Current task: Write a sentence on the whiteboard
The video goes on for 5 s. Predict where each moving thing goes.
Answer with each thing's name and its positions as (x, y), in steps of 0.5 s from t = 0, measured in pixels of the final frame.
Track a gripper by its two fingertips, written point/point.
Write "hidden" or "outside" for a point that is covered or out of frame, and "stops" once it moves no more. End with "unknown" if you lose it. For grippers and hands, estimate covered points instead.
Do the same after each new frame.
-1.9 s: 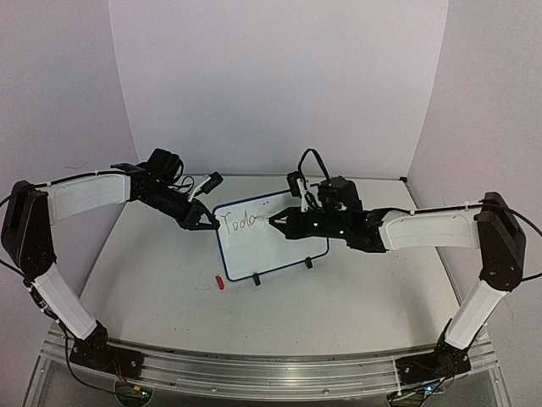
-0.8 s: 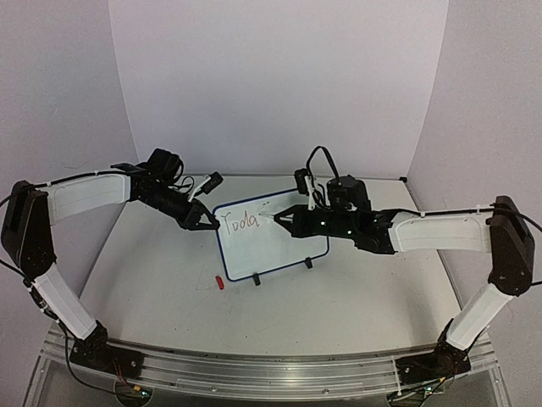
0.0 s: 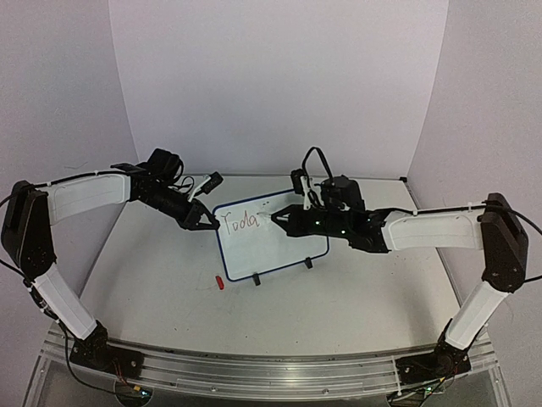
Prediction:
white marker with red tip: (274, 216) (276, 224) (283, 218) (286, 215) (283, 215) (280, 218) (276, 230) (280, 221) (283, 210) stops
right gripper: (271, 215)/(271, 219) (274, 222)/(274, 226) (281, 216)/(281, 221) (284, 212)/(284, 217) (280, 213)/(280, 218) (277, 216)/(277, 220) (273, 228)/(273, 232) (278, 219)/(278, 224) (281, 209)/(281, 213) stops

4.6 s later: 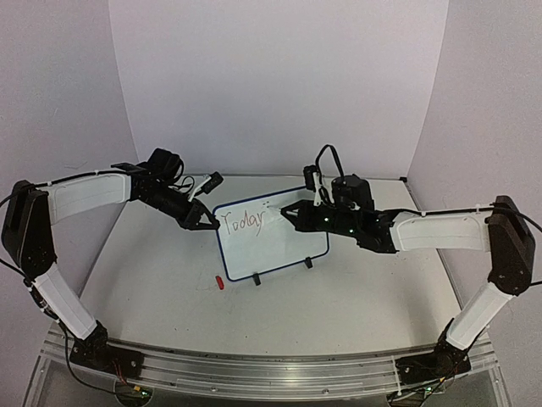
white marker with red tip: (283, 211) (283, 211) (283, 214) (294, 213) (299, 214) (295, 214) (291, 212) (290, 213) (292, 219) stops
right gripper: (280, 209)/(280, 214) (280, 209)/(280, 214) (281, 211)/(281, 216) (292, 211)/(292, 216) (296, 211)/(296, 216) (293, 212)/(293, 216) (290, 210)/(290, 214) (287, 211)/(287, 216) (290, 216)/(290, 221) (292, 221)/(292, 226) (291, 221)/(291, 225)

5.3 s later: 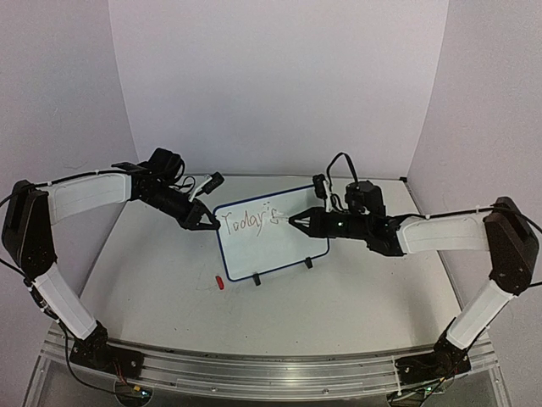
white marker with red tip: (290, 220) (301, 211) (302, 215) (304, 214) (307, 213) (308, 213) (306, 214) (303, 228) (310, 214) stops
right gripper: (289, 218)/(289, 222) (299, 210)/(298, 214) (300, 213)/(300, 217) (302, 212)/(302, 216) (305, 211)/(305, 215) (306, 211)/(306, 215) (305, 212)/(305, 217) (300, 227)/(300, 231) (308, 212)/(308, 216) stops

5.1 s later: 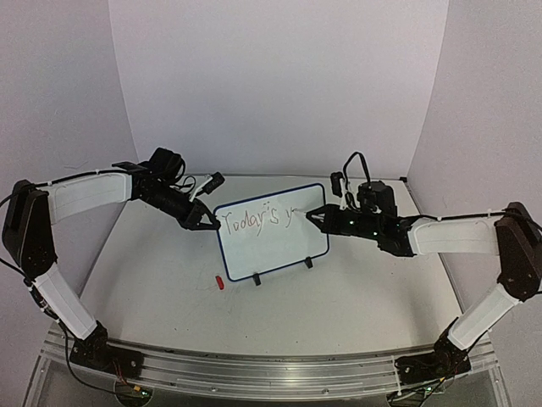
white marker with red tip: (308, 215) (311, 220) (313, 216) (313, 211) (317, 208) (316, 211) (316, 216) (319, 218) (319, 217) (320, 216) (324, 212)
right gripper: (306, 213)/(306, 217) (308, 219)/(308, 223) (311, 215)/(310, 219) (311, 209)/(311, 213) (314, 205)/(314, 210) (313, 209)/(313, 214) (314, 215)/(314, 219) (316, 217)/(316, 221) (317, 215)/(317, 219) (319, 214)/(318, 218) (323, 211)/(323, 215)

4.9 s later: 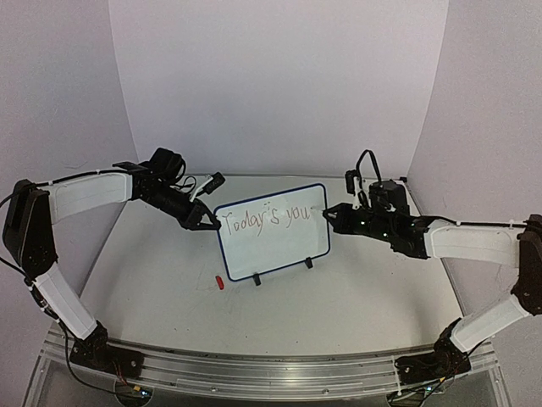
white marker with red tip: (324, 213) (324, 209) (321, 209) (323, 212) (324, 216) (324, 215) (326, 210) (332, 206) (333, 213) (285, 254) (261, 252)
right gripper: (323, 211)/(323, 215) (322, 207)/(322, 211) (319, 208)/(319, 212) (321, 209)/(321, 214) (322, 214)/(322, 219) (322, 213)/(322, 217) (324, 208)/(324, 212) (330, 204)/(330, 209) (330, 210)/(330, 215) (283, 253)/(283, 258) (259, 250)/(259, 254)

